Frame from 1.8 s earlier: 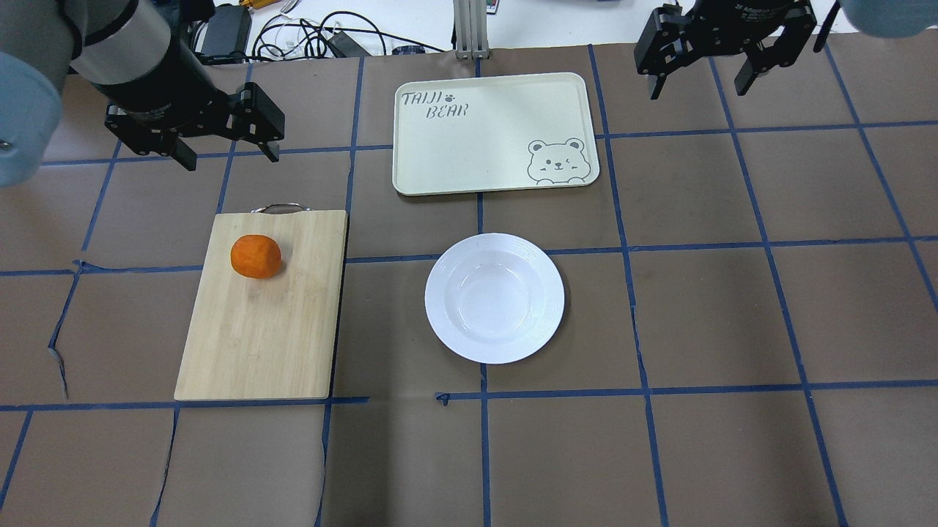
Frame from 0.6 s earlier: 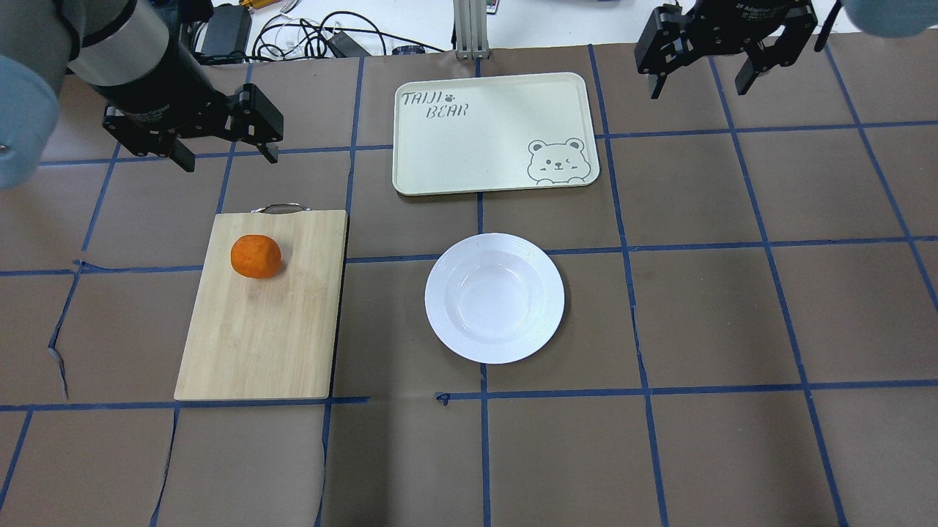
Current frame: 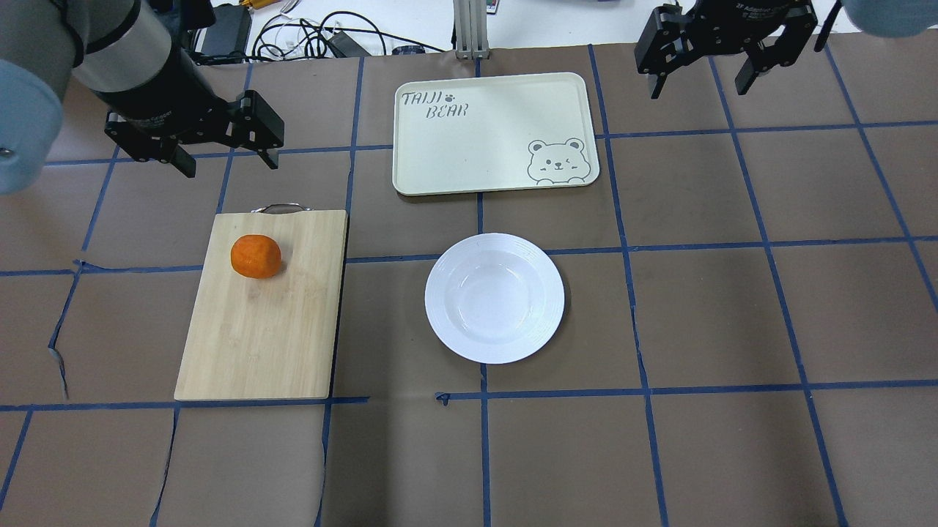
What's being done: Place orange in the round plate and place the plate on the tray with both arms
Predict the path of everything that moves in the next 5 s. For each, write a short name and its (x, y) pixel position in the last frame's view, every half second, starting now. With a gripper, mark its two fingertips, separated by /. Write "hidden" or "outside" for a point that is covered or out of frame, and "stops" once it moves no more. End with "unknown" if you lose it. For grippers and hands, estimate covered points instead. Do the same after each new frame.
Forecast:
orange: (255, 256) (255, 256) (255, 256) (255, 258) (302, 255) (351, 252) (399, 259) (447, 277) (494, 294) stops
robot's left gripper: (200, 183)/(274, 173) (219, 231)/(283, 224) (219, 252)/(275, 256) (226, 255)/(278, 263) (241, 256)/(280, 262) (299, 248)/(338, 249) (412, 264)/(452, 259) (472, 294)/(513, 288) (461, 278)/(515, 269) (390, 213)/(449, 201) (320, 172)/(390, 161)
robot's right gripper: (656, 93)/(735, 89) (656, 93)/(735, 90) (656, 93)/(735, 90) (656, 93)/(735, 90) (656, 93)/(735, 90) (656, 93)/(735, 90) (656, 93)/(736, 90) (658, 92)/(738, 88) (634, 108)/(708, 110) (596, 164)/(656, 177) (547, 226)/(594, 247)

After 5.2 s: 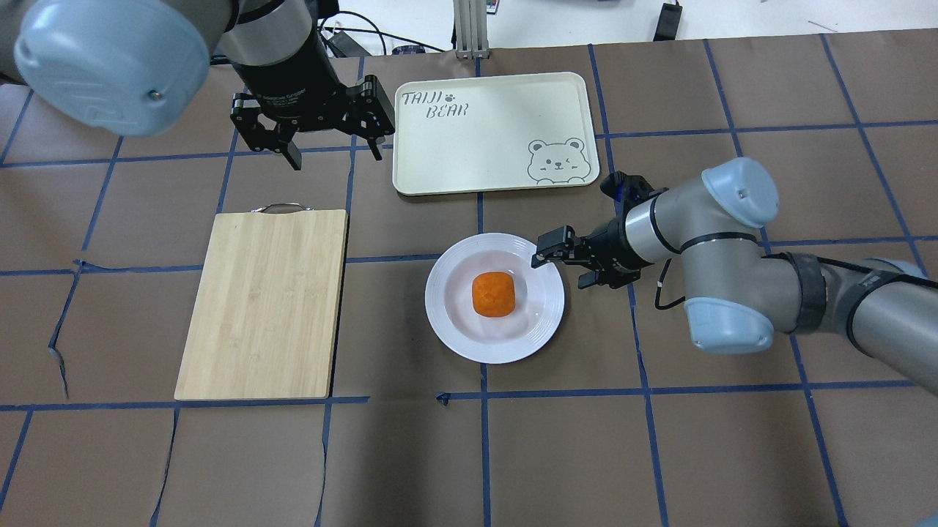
orange: (494, 294) (494, 294) (490, 285) (485, 275) (484, 236) (490, 154) (494, 104) (500, 100) stops
white round plate: (494, 297) (494, 297) (491, 289) (488, 280) (489, 239) (495, 153) (500, 121) stops
robot's left gripper: (302, 165)/(376, 154) (285, 163)/(359, 155) (234, 155)/(311, 151) (228, 158)/(305, 153) stops
robot's right gripper: (535, 261)/(578, 281) (522, 288)/(563, 306) (520, 296)/(551, 310) (525, 300)/(533, 304) (528, 243)/(532, 245) (534, 160)/(537, 162) (536, 132)/(538, 134) (540, 129)/(546, 135) (566, 101)/(603, 122) (606, 79)/(667, 86) (647, 101)/(727, 99)

